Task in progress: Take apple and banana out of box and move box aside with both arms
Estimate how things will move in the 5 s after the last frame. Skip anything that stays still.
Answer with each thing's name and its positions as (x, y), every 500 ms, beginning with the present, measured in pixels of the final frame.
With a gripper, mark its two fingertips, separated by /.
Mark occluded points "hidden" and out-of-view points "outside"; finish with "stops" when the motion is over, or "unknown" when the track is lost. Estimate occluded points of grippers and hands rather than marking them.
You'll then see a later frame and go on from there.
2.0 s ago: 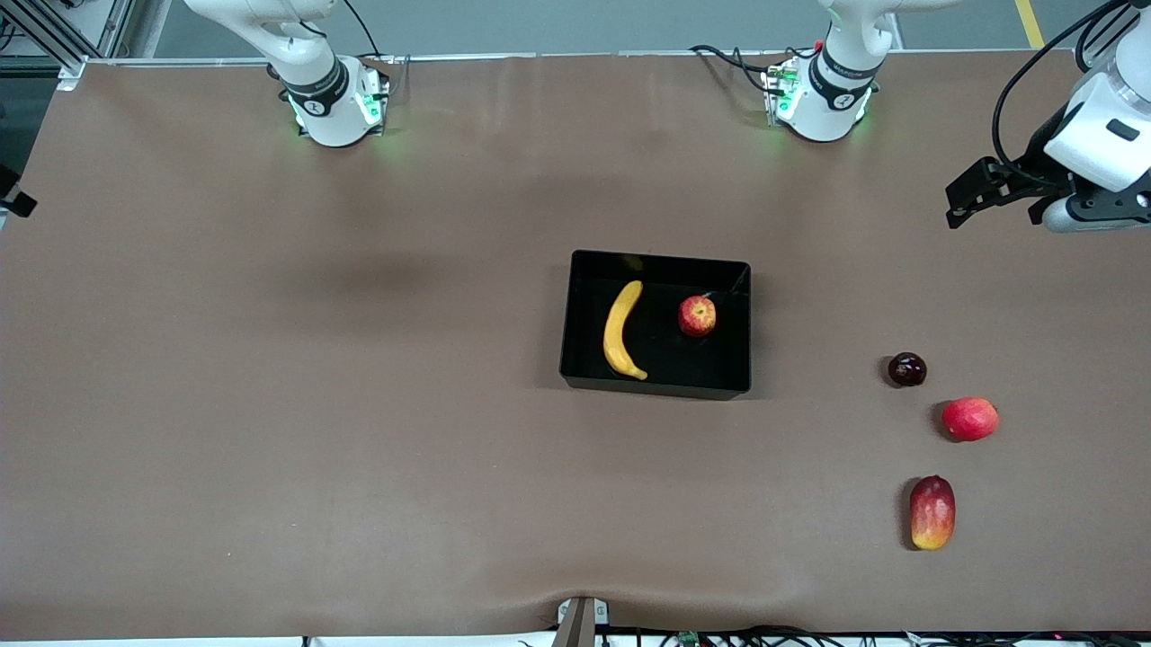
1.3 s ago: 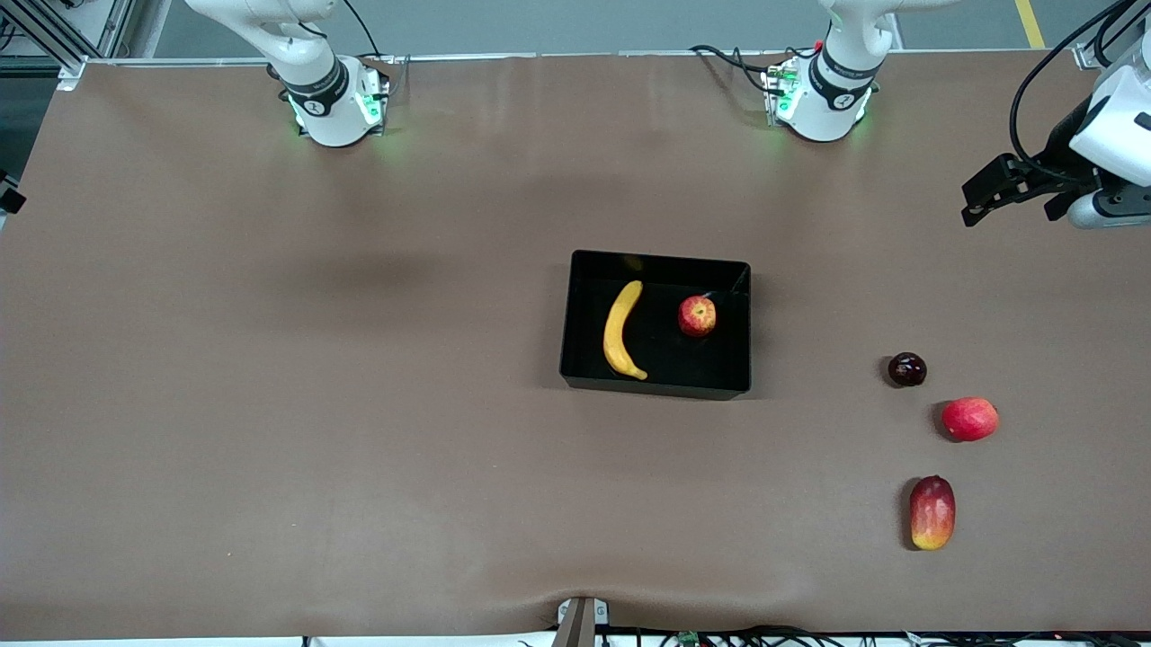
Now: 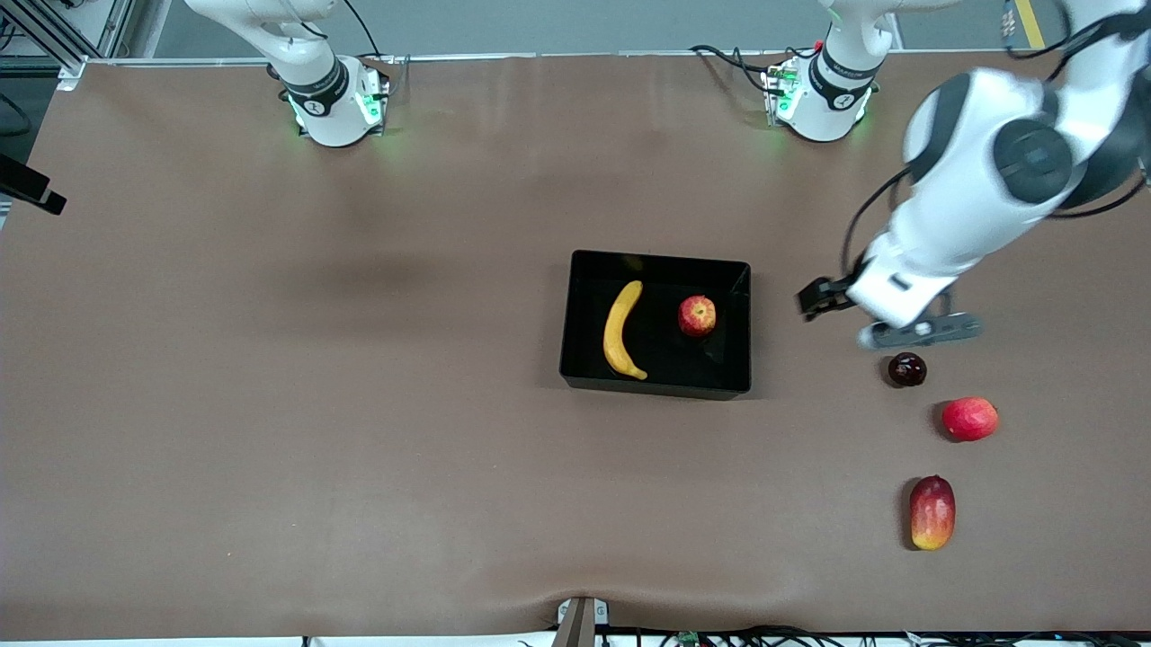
red-yellow apple: (698, 316) (698, 316) hidden hidden hidden (858, 358) (843, 388) (843, 397) stops
robot's left gripper: (808, 316)/(868, 310) (694, 330)/(745, 318) (673, 327)/(719, 312) (681, 328)/(712, 317) (714, 340)/(750, 326) (832, 369)/(874, 360) (827, 399)/(864, 395) (823, 405)/(858, 402) (815, 405)/(867, 401) (709, 365)/(763, 364) (618, 329)/(668, 330)
robot's right gripper: outside/(60, 206) outside/(63, 216) (11, 217)/(81, 230) stops

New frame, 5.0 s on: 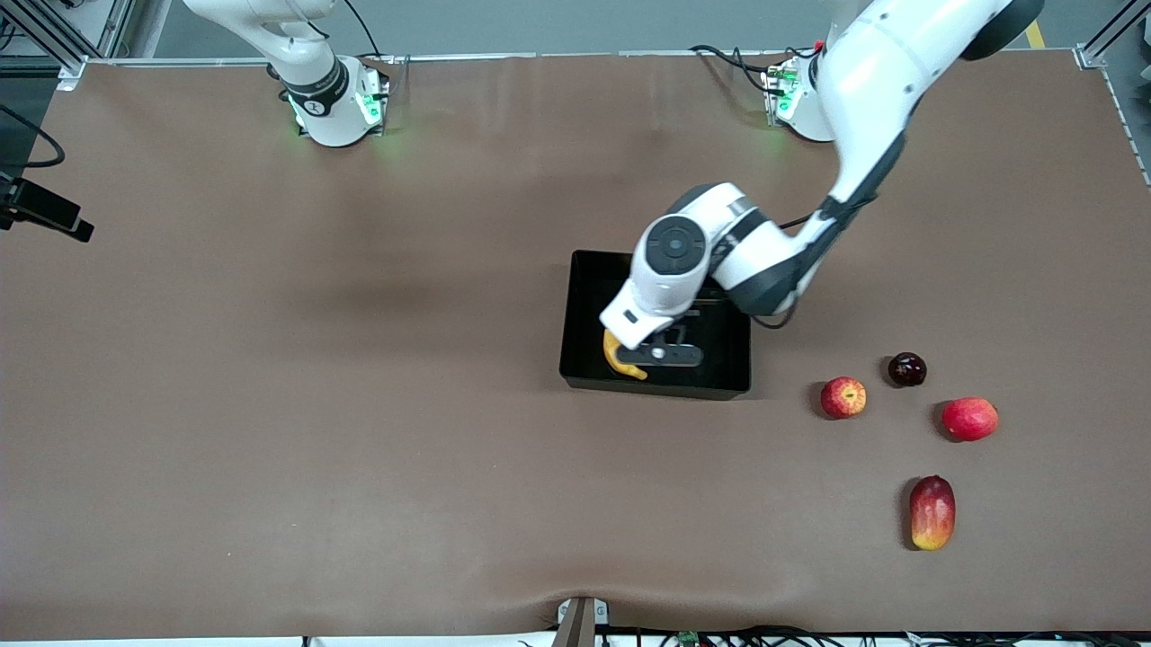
yellow banana: (622, 331) (622, 331) (623, 332) (631, 343) (661, 360) (750, 396) (837, 432) (870, 452) (873, 459) stops
black box: (656, 323) (656, 323) (656, 325) (656, 332) (656, 338) (656, 338) (656, 338) (647, 337) (616, 332) (560, 331) (393, 341)
robot's left gripper: (622, 329)/(672, 331) (602, 328)/(649, 331) (602, 339)/(632, 341) (611, 354)/(629, 355) (624, 358)/(645, 359) (726, 392)/(748, 396) (819, 417)/(841, 424) (854, 438)/(873, 450) (844, 451)/(862, 462) (850, 455)/(868, 465) (852, 456)/(877, 470)
robot's right gripper: (14, 222)/(87, 234) (12, 233)/(85, 244) (41, 247)/(111, 250) (71, 257)/(138, 257) (194, 256)/(252, 259) (378, 289)/(436, 292) (505, 328)/(556, 334) (553, 342)/(582, 344) (553, 348)/(556, 349) (459, 328)/(462, 329) (243, 358)/(246, 359)

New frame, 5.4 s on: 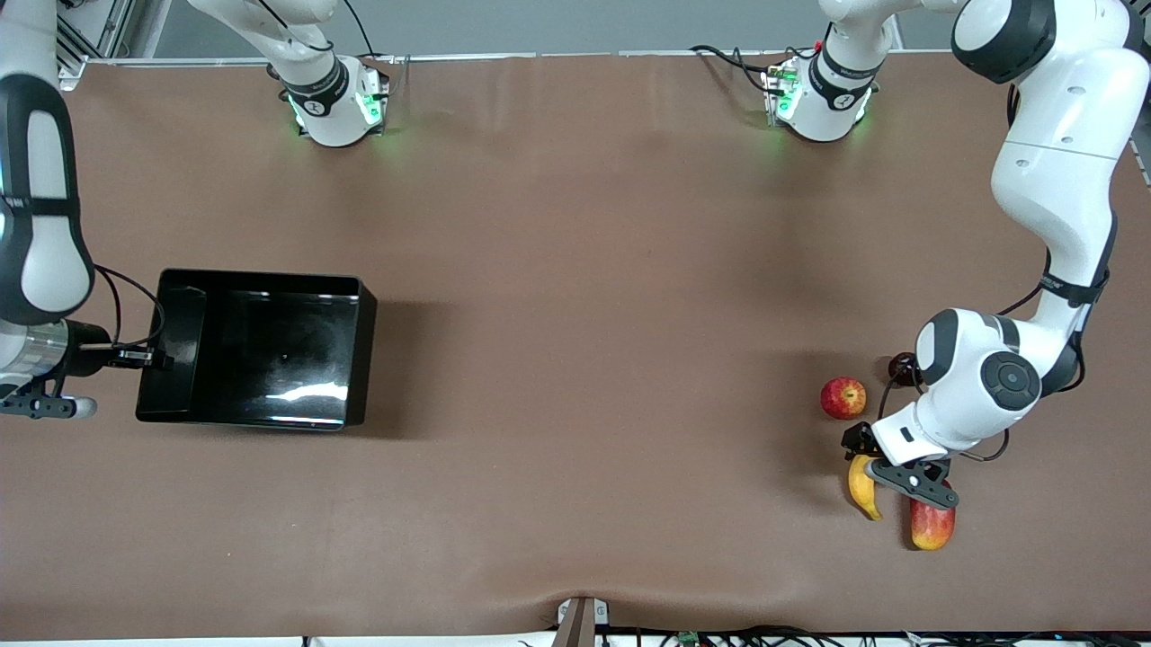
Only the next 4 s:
robot's left gripper: (850, 457)/(900, 479) (879, 435)/(937, 451) (912, 392)/(979, 401) (940, 341)/(1017, 346) (961, 291)/(1040, 293) (964, 236)/(1044, 236) (959, 211)/(1040, 211) (960, 210)/(1040, 211) unknown
robot's right gripper: (167, 363)/(169, 364) (167, 368)/(170, 368) (141, 385)/(171, 384) (77, 445)/(143, 426) (61, 426)/(133, 407) (43, 269)/(118, 262) (51, 191)/(125, 182) (56, 195)/(129, 191) unknown

